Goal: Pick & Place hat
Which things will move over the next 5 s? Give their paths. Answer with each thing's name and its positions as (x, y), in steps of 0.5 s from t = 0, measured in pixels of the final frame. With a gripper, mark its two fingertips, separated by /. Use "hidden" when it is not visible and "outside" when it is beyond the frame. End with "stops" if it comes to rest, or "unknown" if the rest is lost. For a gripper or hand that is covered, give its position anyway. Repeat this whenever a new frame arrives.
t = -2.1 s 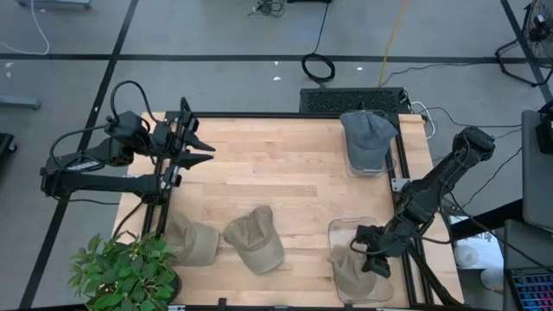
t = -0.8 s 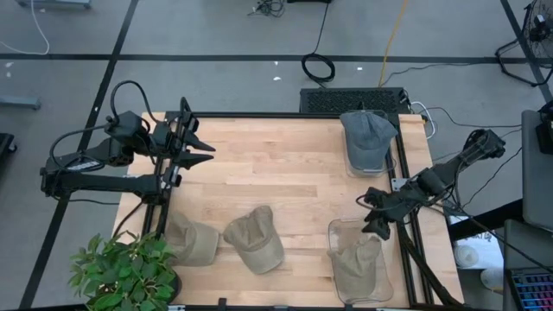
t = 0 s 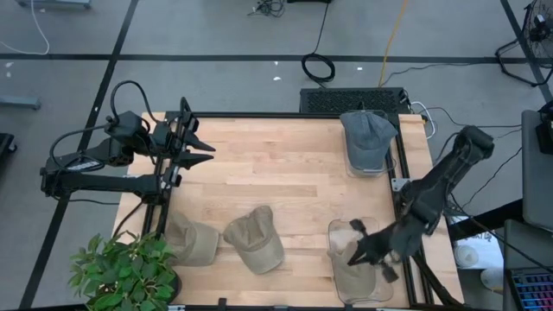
beige cap: (356, 267) (356, 267) (359, 257) stops
clear plastic container: (360, 260) (360, 260) (368, 255) stops
robot's left gripper: (216, 150)/(213, 157) (216, 150)/(213, 157) (216, 150)/(213, 157) (216, 150)/(213, 157) (216, 150)/(213, 157) (215, 150)/(213, 157) (216, 150)/(213, 157) (215, 149)/(212, 156) (227, 165)/(228, 170) (208, 210)/(211, 214) (178, 226)/(187, 230)
robot's right gripper: (349, 265)/(349, 265) (353, 276)/(353, 276) (358, 260)/(358, 260) (358, 264)/(358, 264) (328, 270)/(328, 270) (306, 237)/(306, 237) (316, 192)/(316, 192) (319, 190)/(319, 190) (317, 183)/(317, 183) (316, 175)/(316, 175) (316, 176)/(316, 176)

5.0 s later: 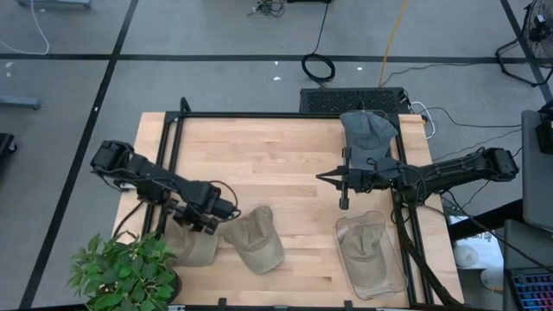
beige cap: (189, 240) (188, 246) (191, 233) (205, 204) (236, 171) (239, 161) (239, 160) (238, 159) (247, 159) (256, 159) (281, 158)
robot's left gripper: (178, 226)/(187, 230) (171, 232)/(188, 237) (181, 234)/(189, 236) (211, 195)/(212, 195) (244, 163)/(245, 163) (239, 148)/(242, 150) (219, 150)/(229, 159) (217, 152)/(223, 162) (221, 160)/(222, 161) (244, 155)/(244, 155) (267, 151)/(267, 152)
robot's right gripper: (316, 176)/(316, 176) (316, 176)/(316, 176) (316, 176)/(316, 176) (316, 176)/(316, 176) (316, 176)/(316, 176) (316, 176)/(316, 176) (316, 176)/(316, 176) (316, 176)/(316, 176) (316, 176)/(316, 176) (315, 172)/(315, 172) (305, 165)/(305, 161)

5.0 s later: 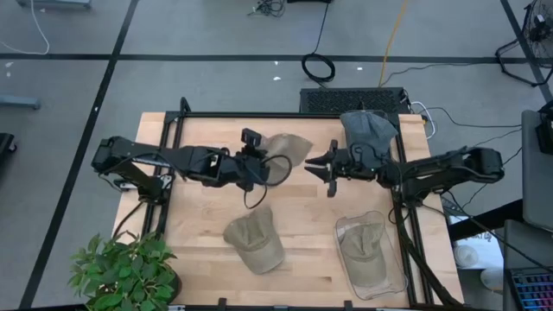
beige cap: (281, 158) (279, 188) (279, 189) (280, 186) (302, 187) (328, 186) (345, 194) (369, 231) (377, 251) (374, 258) (375, 259)
robot's left gripper: (267, 151)/(267, 152) (270, 181)/(270, 182) (270, 184)/(270, 184) (270, 182)/(270, 182) (262, 150)/(265, 159) (257, 137)/(263, 159) (247, 132)/(249, 157) (236, 136)/(235, 161) stops
robot's right gripper: (305, 165)/(305, 161) (301, 165)/(300, 155) (295, 181)/(289, 173) (293, 182)/(292, 181) (300, 186)/(300, 185) (318, 180)/(318, 179) (345, 184)/(345, 183) (381, 232)/(380, 232) (394, 263)/(393, 263) (403, 276)/(403, 275) (405, 276)/(404, 276)

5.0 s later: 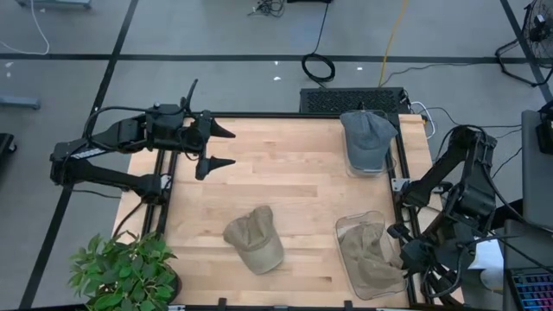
beige cap: (375, 259) (375, 259) (373, 257) (372, 256) (370, 258) (369, 257) (368, 256) (368, 256) (368, 257) (367, 256) (370, 249)
robot's right gripper: (405, 276)/(404, 276) (406, 276)/(406, 275) (398, 268)/(397, 267) (398, 274)/(397, 273) (395, 277)/(395, 277) (384, 268)/(381, 263) (372, 253)/(368, 243) (375, 251)/(370, 243) (370, 268)/(370, 268) (365, 240)/(365, 240) (363, 236)/(363, 236)

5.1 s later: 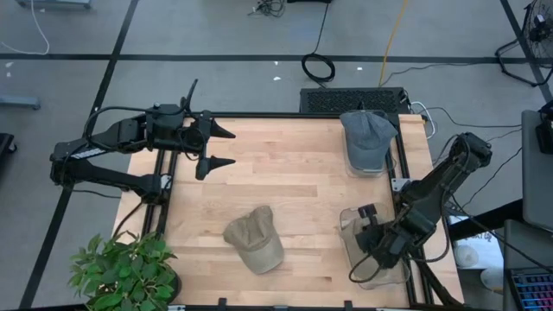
robot's left gripper: (236, 137)/(235, 161) (236, 137)/(236, 161) (236, 137)/(235, 161) (236, 137)/(236, 161) (236, 137)/(236, 161) (236, 137)/(236, 161) (236, 137)/(236, 161) (236, 137)/(236, 161) (236, 137)/(236, 161) (236, 137)/(235, 161) (240, 120)/(241, 146)
robot's right gripper: (360, 239)/(360, 239) (354, 245)/(354, 245) (353, 258)/(353, 258) (358, 238)/(358, 238) (356, 240)/(356, 240) (376, 254)/(376, 254) (376, 252)/(376, 252) (367, 253)/(367, 253) (367, 250)/(367, 250) (365, 242)/(365, 242) (359, 224)/(358, 223)

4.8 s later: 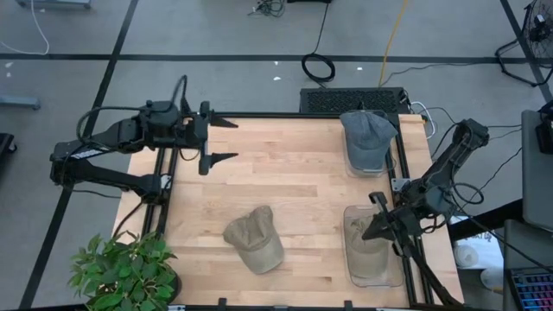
beige cap: (255, 239) (255, 239) (255, 239) (255, 239) (255, 239) (255, 239) (255, 239) (255, 235) (277, 201) (298, 175) (309, 179)
robot's left gripper: (238, 127)/(238, 154) (241, 121)/(242, 145) (258, 127)/(262, 150) (269, 185)/(271, 208) (257, 222)/(264, 243) (255, 233)/(264, 253) (255, 236)/(262, 251) (258, 241)/(258, 242) (262, 209)/(262, 209) (289, 187)/(289, 187) (295, 190)/(295, 190)
robot's right gripper: (364, 238)/(364, 238) (357, 209)/(356, 200) (349, 193)/(349, 181) (349, 182)/(349, 170) (344, 185)/(345, 173) (343, 189)/(344, 178) (344, 190)/(344, 179) (343, 190)/(343, 179) (341, 188)/(341, 179) (331, 190)/(330, 182) (332, 175)/(328, 169)

